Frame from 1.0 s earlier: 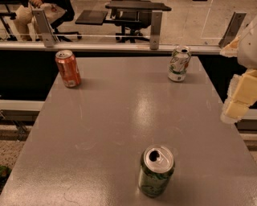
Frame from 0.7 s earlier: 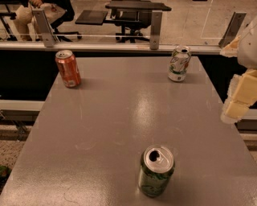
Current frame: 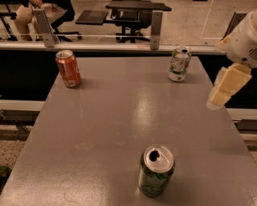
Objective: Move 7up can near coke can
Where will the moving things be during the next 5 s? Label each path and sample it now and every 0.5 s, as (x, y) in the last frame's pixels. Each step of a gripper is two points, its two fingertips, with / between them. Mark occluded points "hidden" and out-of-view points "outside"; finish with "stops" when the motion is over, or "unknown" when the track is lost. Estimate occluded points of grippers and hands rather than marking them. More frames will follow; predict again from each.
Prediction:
white 7up can: (179, 64) (179, 64) (179, 64) (179, 64) (179, 64) (179, 64) (177, 64) (171, 63) (157, 61) (137, 63) (119, 62)
robot gripper with yellow fingers: (212, 106)/(217, 47) (201, 95)/(206, 49) (190, 84)/(195, 50) (181, 77)/(186, 52) (176, 74)/(181, 53) (172, 72)/(176, 55) (171, 69)/(173, 58) (165, 66)/(167, 59) (151, 66)/(153, 58) (132, 69)/(135, 60) (114, 69)/(117, 60)

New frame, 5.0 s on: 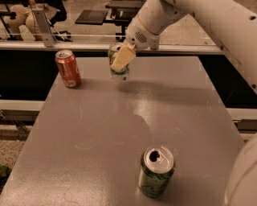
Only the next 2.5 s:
white 7up can: (119, 62) (102, 64) (90, 68) (85, 70) (86, 73) (88, 74)
robot gripper with yellow fingers: (114, 69)/(117, 60) (97, 70)/(100, 62) (85, 73)/(89, 64) (80, 76)/(84, 67) (81, 79)/(85, 69) (84, 81)/(87, 69)

